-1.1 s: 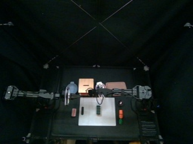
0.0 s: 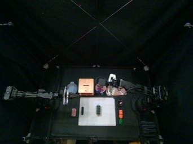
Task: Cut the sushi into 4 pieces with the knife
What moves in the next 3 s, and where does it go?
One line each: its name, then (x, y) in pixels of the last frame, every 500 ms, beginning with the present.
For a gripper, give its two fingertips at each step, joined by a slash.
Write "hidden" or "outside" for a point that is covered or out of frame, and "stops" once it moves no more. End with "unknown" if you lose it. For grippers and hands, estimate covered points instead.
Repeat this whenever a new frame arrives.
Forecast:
red plastic knife: (101, 87) (101, 92) (101, 96) (100, 99) stops
left gripper: (79, 95)/(79, 96) (80, 94)/(80, 97) (81, 93)/(81, 98) (83, 93)/(83, 100) (88, 95)/(88, 102) (92, 96)/(92, 103) (94, 96)/(94, 102)
right gripper: (103, 87)/(103, 86) (104, 91)/(104, 90) (106, 96)/(106, 94) (107, 99)/(107, 98) (106, 100)/(106, 99) stops

